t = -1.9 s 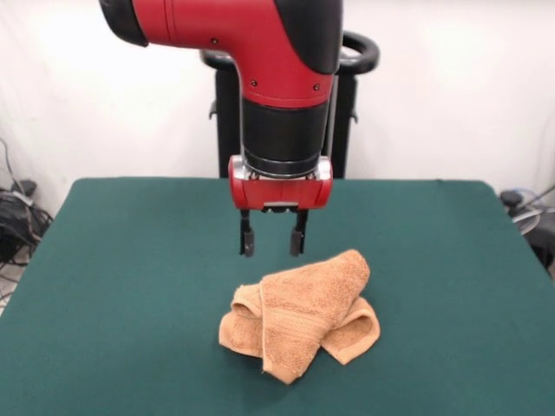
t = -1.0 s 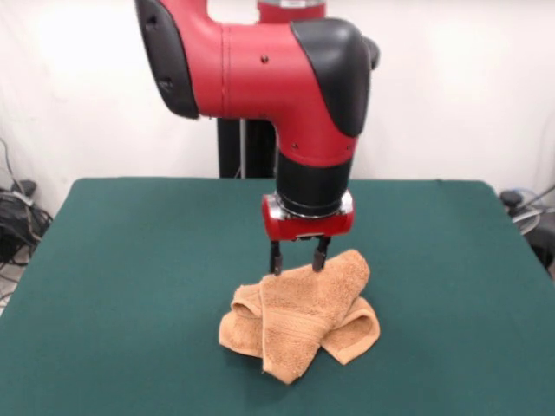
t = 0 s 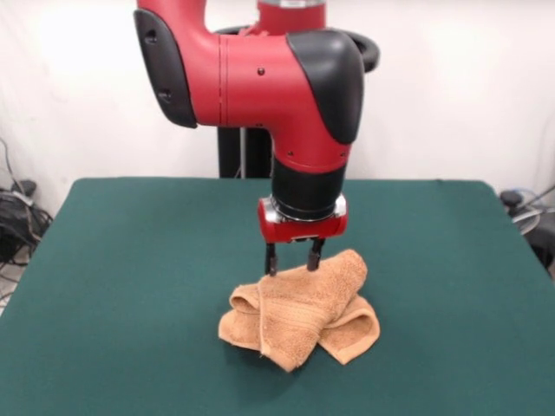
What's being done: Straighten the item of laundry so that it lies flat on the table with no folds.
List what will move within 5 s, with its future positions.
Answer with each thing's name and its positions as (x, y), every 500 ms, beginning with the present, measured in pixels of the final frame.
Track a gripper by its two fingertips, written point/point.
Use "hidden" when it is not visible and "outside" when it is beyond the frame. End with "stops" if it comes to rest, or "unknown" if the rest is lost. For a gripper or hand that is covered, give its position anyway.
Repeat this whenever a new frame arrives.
gripper: (310, 269)/(282, 274) (305, 270)/(276, 274) (261, 271)/(231, 274) (246, 268)/(215, 270) (245, 269)/(213, 271) (244, 271)/(213, 273) (259, 290)/(229, 293) (268, 315)/(238, 318) (268, 319)/(237, 322) (260, 320)/(246, 321) (251, 321)/(251, 321)

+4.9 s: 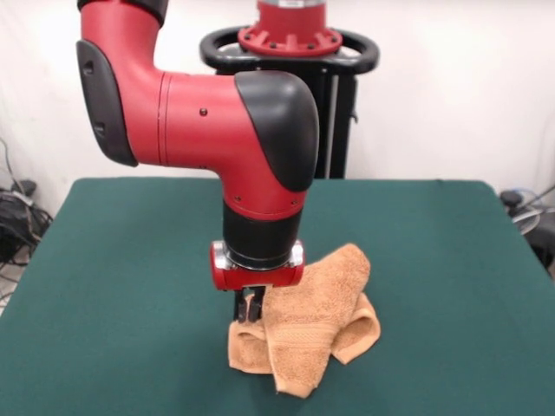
orange towel: (306, 320) (304, 319) (308, 319) (310, 319) (312, 321) (316, 322) (316, 322) (318, 321) (329, 319) (341, 317) (349, 313)
gripper: (252, 321)/(252, 321) (246, 321)/(246, 321) (258, 319)/(227, 322) (258, 319)/(227, 322) (263, 330)/(232, 333) (266, 341)/(234, 344) (271, 342)/(240, 350) (275, 338)/(246, 351) (285, 344)/(285, 344) (305, 344)/(305, 344) (311, 340)/(311, 340)

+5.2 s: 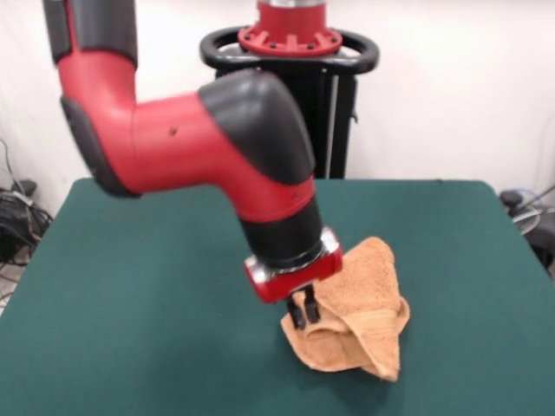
gripper: (318, 321)/(318, 321) (331, 287)/(331, 287) (325, 279)/(325, 279) (320, 276)/(320, 276) (325, 267)/(296, 279) (319, 267)/(291, 279) (326, 280)/(298, 293) (361, 308)/(335, 322) (358, 311)/(333, 324) (358, 311)/(332, 325) (355, 315)/(329, 329)

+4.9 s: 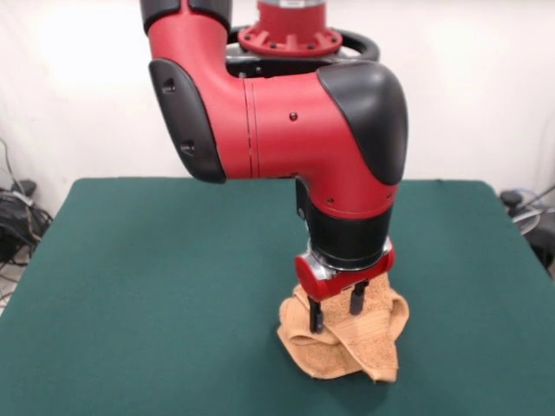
gripper: (356, 314)/(330, 328) (348, 321)/(321, 335) (340, 331)/(310, 345) (337, 336)/(307, 350) (337, 338)/(307, 352) (347, 355)/(316, 370) (363, 367)/(331, 382) (373, 378)/(342, 393) (381, 377)/(349, 393) (379, 374)/(348, 389) (374, 364)/(342, 378)

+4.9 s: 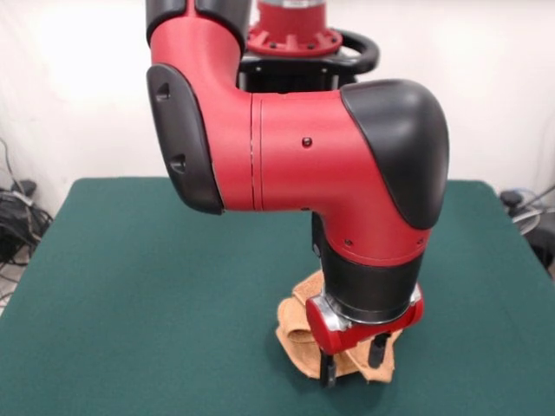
gripper: (374, 367)/(342, 381) (382, 358)/(351, 371) (404, 354)/(373, 368) (405, 353)/(373, 367) (405, 351)/(373, 364) (405, 370)/(374, 383) (394, 378)/(364, 390) (385, 376)/(355, 388) (379, 375)/(349, 387) (388, 368)/(357, 379) (392, 361)/(361, 372)

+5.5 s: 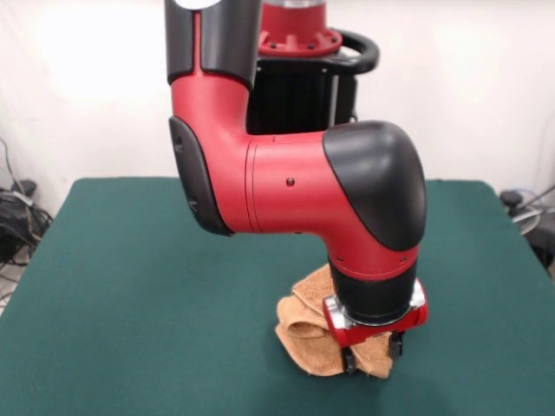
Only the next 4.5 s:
orange towel: (343, 313) (344, 313) (345, 313) (345, 309) (351, 306) (341, 289) (320, 261) (310, 230) (314, 199) (284, 185)
gripper: (395, 359)/(364, 370) (385, 364)/(377, 367) (384, 365)/(384, 365) (381, 350)/(381, 350) (364, 273)/(364, 273) (348, 213)/(348, 213) (337, 145)/(337, 145) (334, 77)/(334, 77) (333, 39)/(333, 39) (310, 11)/(310, 11)

